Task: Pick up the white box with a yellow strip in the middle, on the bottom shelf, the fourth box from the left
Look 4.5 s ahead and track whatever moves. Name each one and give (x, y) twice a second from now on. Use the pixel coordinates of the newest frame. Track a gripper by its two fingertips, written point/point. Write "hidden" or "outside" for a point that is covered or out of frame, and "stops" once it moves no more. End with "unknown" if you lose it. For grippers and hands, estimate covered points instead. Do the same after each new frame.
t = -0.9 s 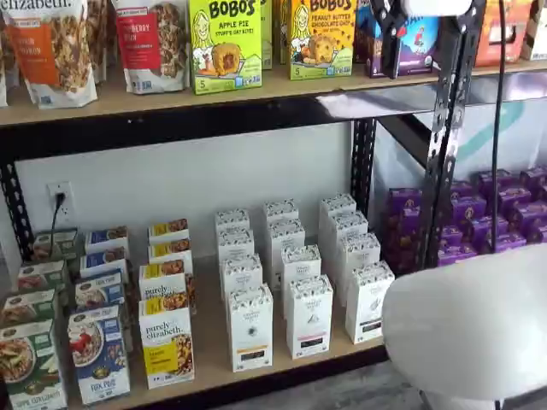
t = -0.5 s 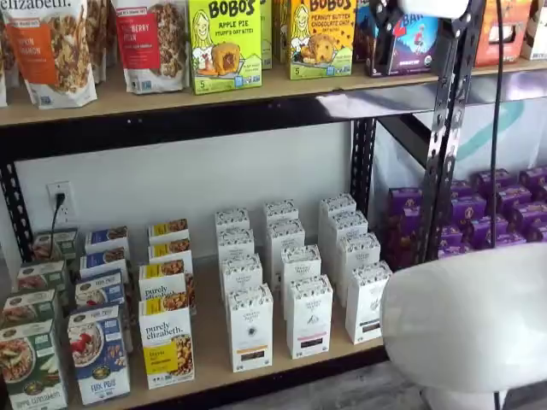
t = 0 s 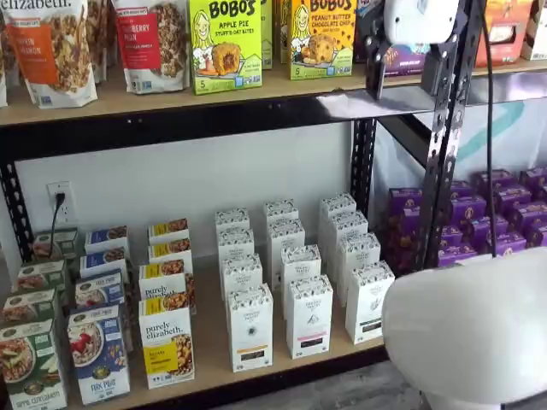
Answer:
gripper: (375, 91)/(426, 88) (359, 126)/(407, 119) (338, 156)/(385, 149) (311, 185)/(356, 179) (286, 221)/(330, 215) (267, 257)/(309, 249) (261, 271)/(299, 263) (264, 280)/(300, 273) (262, 292)/(297, 286) (259, 302)/(292, 294)

